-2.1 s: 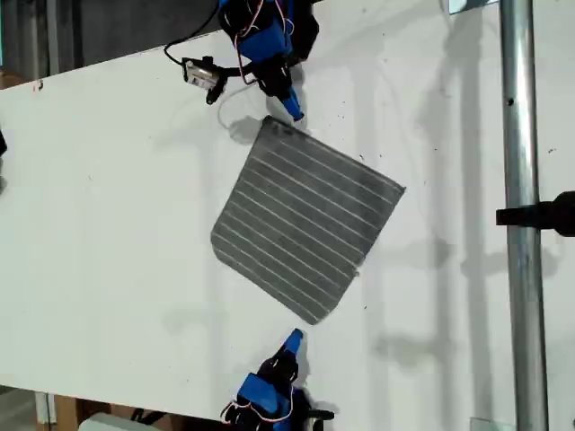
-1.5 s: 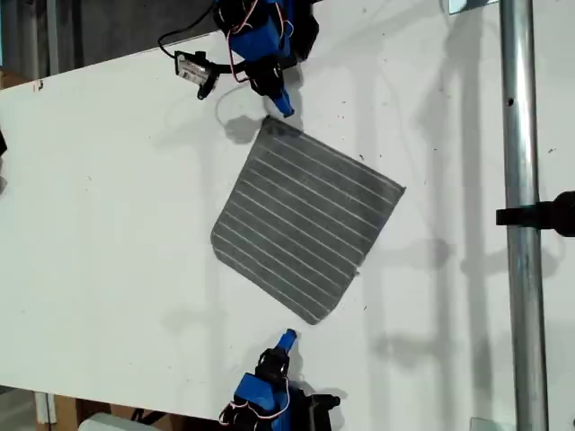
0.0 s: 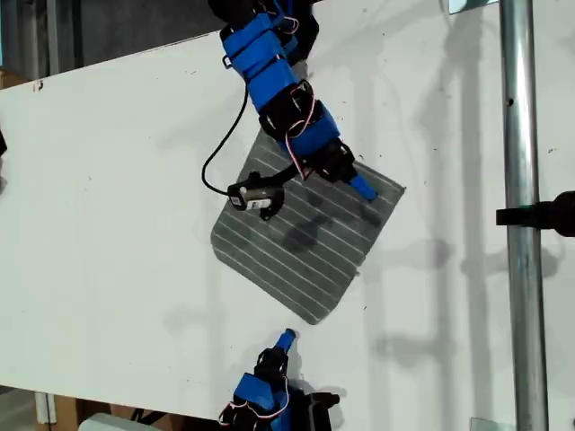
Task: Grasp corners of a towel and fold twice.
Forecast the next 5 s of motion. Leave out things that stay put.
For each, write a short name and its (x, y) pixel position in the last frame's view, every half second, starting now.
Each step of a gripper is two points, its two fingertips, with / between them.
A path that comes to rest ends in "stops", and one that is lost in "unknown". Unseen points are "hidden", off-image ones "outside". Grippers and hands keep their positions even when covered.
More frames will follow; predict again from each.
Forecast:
robot's left gripper: (293, 329)/(293, 329) (293, 329)/(293, 329) (293, 329)/(293, 329) (293, 329)/(293, 329) (293, 328)/(293, 329) (284, 326)/(284, 326) (281, 321)/(265, 332) (295, 318)/(280, 331) (309, 314)/(295, 326) (316, 307)/(304, 319) (316, 306)/(316, 306)
robot's right gripper: (347, 181)/(365, 196) (356, 165)/(378, 185) (367, 177)/(388, 196) (368, 187)/(374, 193) (367, 187)/(368, 187) stops

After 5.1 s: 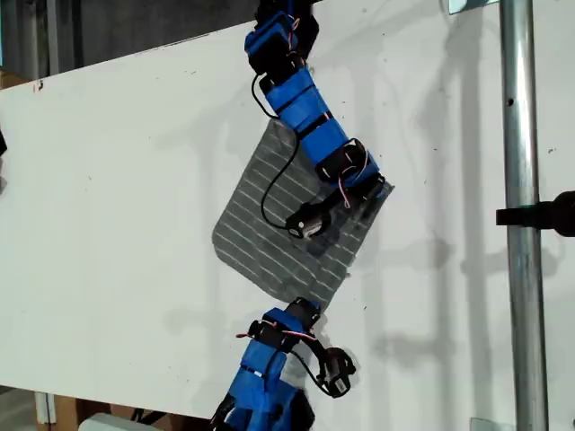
gray striped towel: (301, 217) (311, 217) (317, 213) (301, 203) (288, 199) (287, 198) stops
robot's left gripper: (316, 306)/(315, 307) (329, 311)/(329, 311) (314, 301)/(313, 302) (262, 279)/(261, 280) (226, 251)/(225, 252) (223, 249)/(223, 249) (247, 264)/(247, 264) (252, 267)/(247, 273) (235, 277)/(216, 298) (252, 308)/(231, 327) (277, 325)/(260, 342)
robot's right gripper: (367, 188)/(367, 188) (396, 195)/(396, 195) (377, 185)/(377, 185) (309, 129)/(310, 129) (287, 105)/(287, 105) (288, 101)/(288, 101) (311, 136)/(311, 136) (314, 137)/(314, 138) (303, 119)/(309, 138) (320, 106)/(320, 127) (332, 115)/(320, 154)

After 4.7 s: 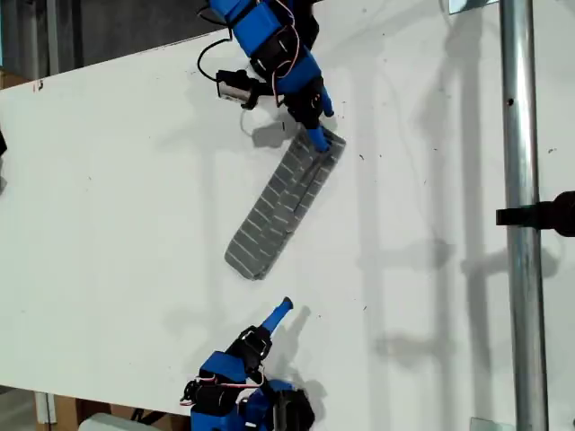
gray striped towel: (284, 201) (284, 201) (284, 201) (284, 203) (283, 202) (283, 202) (286, 199) (289, 196) (288, 205) (281, 224) (268, 251)
robot's left gripper: (271, 318)/(251, 336) (278, 329)/(264, 343) (285, 334)/(273, 342) (298, 337)/(289, 338) stops
robot's right gripper: (328, 112)/(324, 139) (331, 118)/(314, 158) (336, 129)/(314, 164) (334, 136)/(318, 167) (325, 120)/(303, 155) (327, 122)/(304, 154) (335, 139)/(325, 154) (336, 144)/(335, 145) (309, 143)/(309, 144) (281, 198)/(281, 199) (265, 234)/(265, 235)

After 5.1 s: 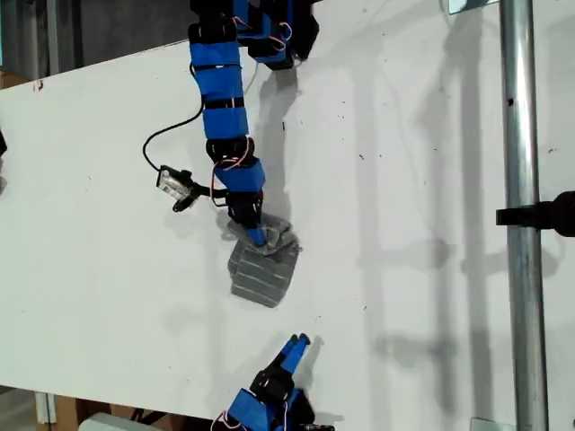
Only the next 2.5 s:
robot's left gripper: (300, 338)/(293, 338) (300, 338)/(293, 338) (300, 338)/(293, 338) (300, 326)/(296, 327) (302, 330)/(300, 333) (304, 334)/(301, 335)
robot's right gripper: (260, 240)/(259, 241) (247, 255)/(247, 256) (212, 265)/(210, 275) (256, 194)/(256, 196) (299, 118)/(299, 118) (294, 100)/(294, 100)

